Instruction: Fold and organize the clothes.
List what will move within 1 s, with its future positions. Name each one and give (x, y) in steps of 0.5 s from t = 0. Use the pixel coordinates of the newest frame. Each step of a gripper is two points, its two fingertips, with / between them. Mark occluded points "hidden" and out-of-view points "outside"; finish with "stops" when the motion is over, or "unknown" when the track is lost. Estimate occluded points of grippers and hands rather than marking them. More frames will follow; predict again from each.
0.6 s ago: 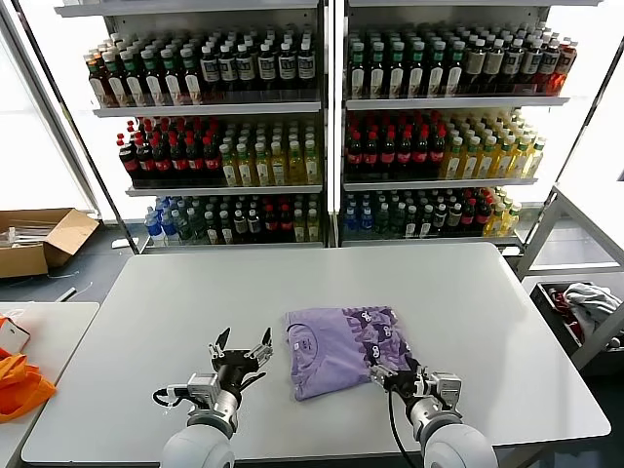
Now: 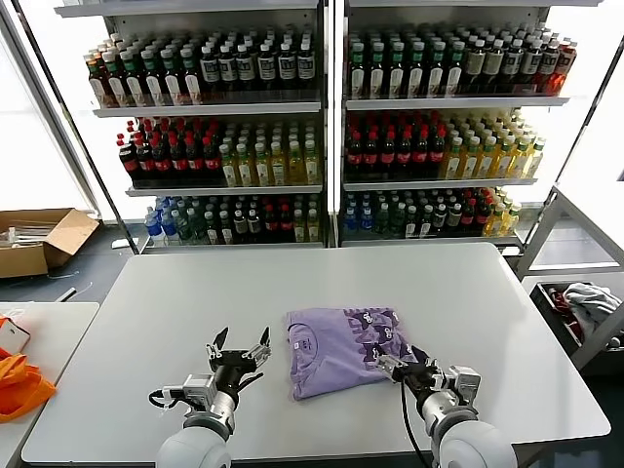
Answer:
robot's left gripper: (230, 328)/(269, 328) (219, 309)/(260, 307) (213, 300)/(255, 299)
robot's right gripper: (408, 355)/(371, 351) (459, 321)/(416, 320) (510, 329)/(463, 326)

